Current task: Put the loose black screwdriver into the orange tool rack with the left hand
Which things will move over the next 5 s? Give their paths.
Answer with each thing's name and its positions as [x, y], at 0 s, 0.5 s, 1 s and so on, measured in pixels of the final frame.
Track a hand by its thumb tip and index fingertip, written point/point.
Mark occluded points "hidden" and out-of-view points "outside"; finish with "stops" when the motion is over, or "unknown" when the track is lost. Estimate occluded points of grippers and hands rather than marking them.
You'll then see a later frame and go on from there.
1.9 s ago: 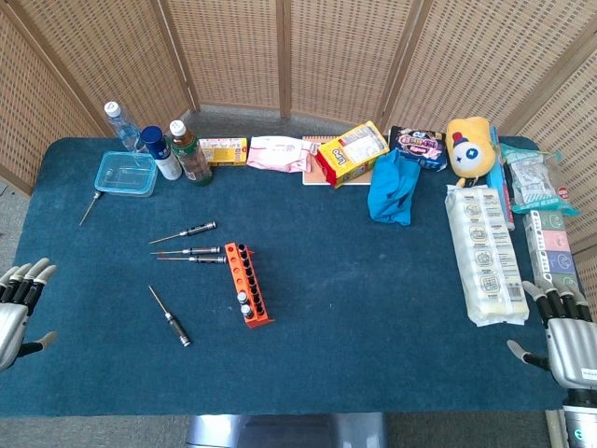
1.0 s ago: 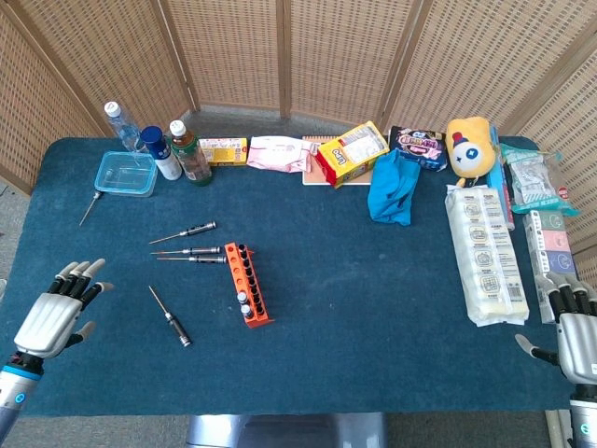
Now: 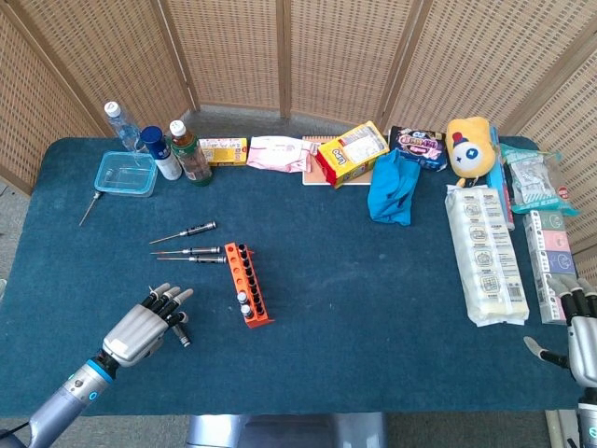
black screwdriver: [173, 321] [173, 321] [173, 321] [173, 321] [173, 321] [173, 321] [173, 321] [177, 318] [175, 322] [170, 311] [175, 289]
left robot hand: [160, 342]/[186, 319] [167, 344]/[188, 327] [169, 344]/[185, 335] [174, 343]/[185, 338] [177, 344]/[186, 340] [179, 345]/[186, 340] [180, 345]/[187, 341] [180, 346]/[186, 341] [171, 339]/[178, 334] [158, 319]/[167, 317] [156, 295]/[166, 295]
right robot hand: [526, 339]/[549, 280] [528, 340]/[552, 282] [532, 341]/[558, 283] [535, 341]/[561, 283] [536, 339]/[564, 281] [537, 338]/[565, 279] [537, 338]/[566, 279] [537, 339]/[565, 280] [535, 340]/[564, 281] [531, 340]/[559, 282] [528, 341]/[556, 284]

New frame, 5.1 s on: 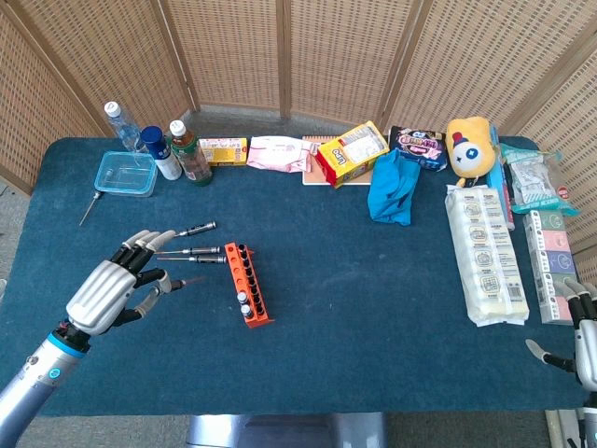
black screwdriver: [176, 285] [199, 282] [208, 286] [209, 283] [211, 284] [215, 286] [218, 285] [224, 285] [228, 285] [229, 285] [223, 282]
left robot hand: [157, 290]/[167, 290] [178, 284]/[188, 284] [188, 286]/[198, 284] [191, 283]/[201, 280] [195, 284]/[205, 281] [201, 285]/[210, 284] [204, 285]/[214, 283] [212, 285]/[222, 282] [216, 284]/[226, 282] stops
right robot hand: [527, 341]/[555, 284] [530, 343]/[558, 286] [535, 346]/[563, 288] [537, 347]/[568, 289] [540, 347]/[572, 288] [542, 347]/[575, 288] [544, 348]/[579, 289] [547, 350]/[583, 291] stops

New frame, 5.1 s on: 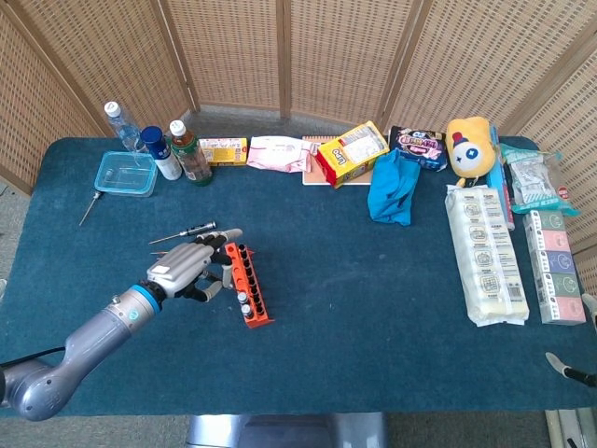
left robot hand: [221, 283]/[228, 286] [210, 271]/[219, 271] [180, 262]/[202, 221] [188, 268]/[210, 219] [198, 269]/[220, 221] [207, 273]/[227, 223] [199, 275]/[220, 231] [205, 278]/[225, 256] [204, 278]/[221, 265] [208, 275]/[222, 271] [214, 276]/[228, 273]

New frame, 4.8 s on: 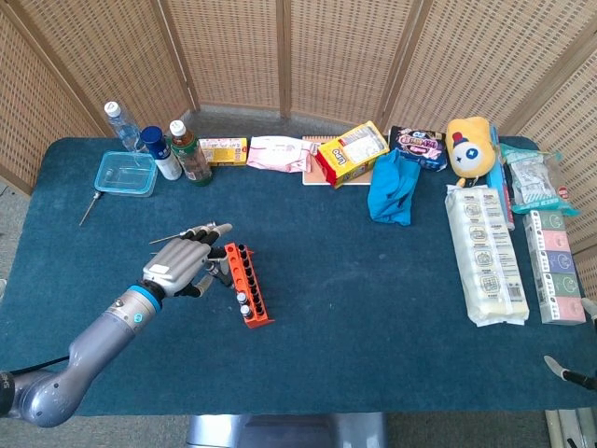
black screwdriver: [225, 279] [229, 282] [237, 286] [239, 289] [240, 290] [240, 291] [233, 291] [241, 291] stops
left robot hand: [212, 275]/[226, 273] [218, 277]/[231, 274] [228, 284]/[242, 279] [230, 286]/[243, 283] [232, 287]/[243, 286] [232, 288]/[243, 287] [229, 291]/[242, 289] [234, 290]/[247, 282] [234, 280]/[248, 271] [235, 276]/[248, 267] [236, 281]/[248, 274]
right robot hand: [546, 357]/[582, 300] [547, 359]/[584, 302] [548, 360]/[587, 304] [551, 362]/[591, 307] [555, 363]/[595, 309] stops

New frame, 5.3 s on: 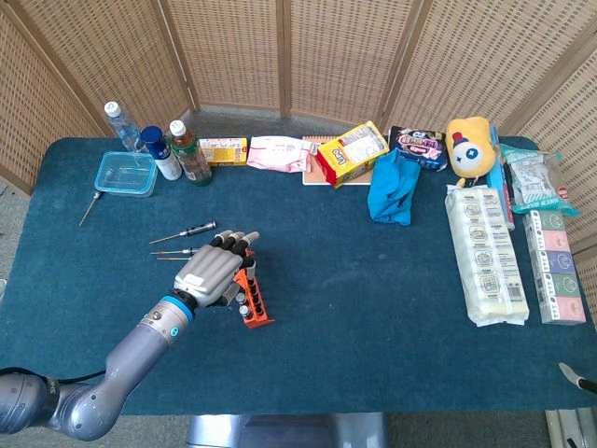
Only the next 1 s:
left robot hand: [238, 285]/[250, 278] [232, 282]/[247, 274] [228, 278]/[257, 225]

